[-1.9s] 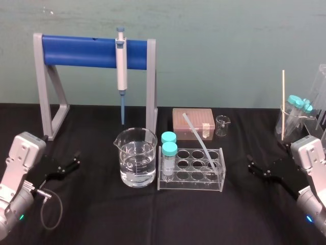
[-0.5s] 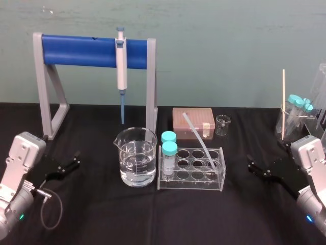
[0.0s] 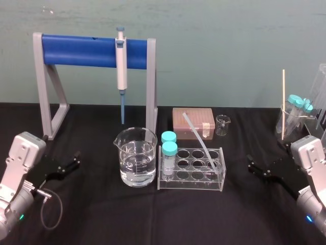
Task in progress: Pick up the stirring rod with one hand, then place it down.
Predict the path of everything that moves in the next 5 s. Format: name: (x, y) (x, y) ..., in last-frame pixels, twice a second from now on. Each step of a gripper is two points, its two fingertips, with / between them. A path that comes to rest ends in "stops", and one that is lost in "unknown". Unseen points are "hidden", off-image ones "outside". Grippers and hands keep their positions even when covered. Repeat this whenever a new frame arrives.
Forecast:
robot's right gripper: (249, 155)/(277, 141) (249, 155)/(277, 141) (248, 150)/(276, 136) (233, 137)/(258, 118) (215, 141)/(235, 119) (207, 135)/(225, 113) (199, 133)/(214, 111) (189, 135)/(203, 113) (185, 134)/(199, 112) (182, 133)/(195, 110) (180, 133)/(194, 111)

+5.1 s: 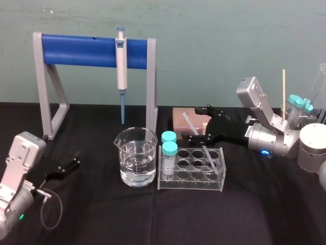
translucent white stirring rod: (202, 143) (202, 143) (202, 143) (204, 140) (205, 136) (206, 125) (211, 103) (225, 92) (236, 102) (238, 110) (238, 110)
robot's right gripper: (180, 133)/(194, 110) (180, 132)/(194, 110) (183, 128)/(191, 114) (187, 123)/(189, 120) (188, 122)/(189, 120) (190, 110)/(191, 107) (198, 81)/(200, 79) (217, 67)/(220, 65) (233, 78)/(236, 77) (234, 85)/(237, 84) (234, 85)/(237, 84)

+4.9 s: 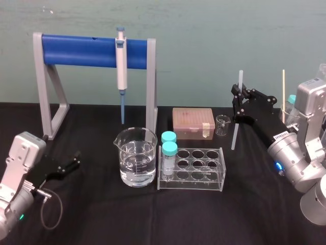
translucent white stirring rod: (238, 110) (238, 110) (238, 110) (238, 110) (238, 110) (238, 110) (238, 110) (234, 108) (223, 108) (213, 114) (209, 120)
robot's right gripper: (234, 85)/(237, 84) (234, 85)/(237, 84) (234, 85)/(237, 84) (234, 85)/(237, 84) (234, 85)/(237, 84) (234, 85)/(237, 84) (234, 85)/(237, 84) (230, 84)/(233, 83) (216, 83)/(219, 82) (204, 91)/(206, 89) (201, 98)/(203, 97)

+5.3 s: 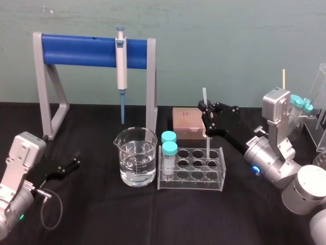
translucent white stirring rod: (207, 124) (208, 128) (209, 133) (210, 136) (210, 136) (208, 137) (204, 139) (203, 141) stops
robot's right gripper: (199, 102)/(202, 100) (200, 106)/(202, 104) (200, 111)/(202, 110) (201, 115)/(203, 114) (201, 115)/(203, 114) (199, 115)/(204, 112) (192, 118)/(208, 108) (189, 121)/(212, 106) (189, 120)/(213, 105) (204, 105)/(231, 92) (217, 122)/(244, 112)

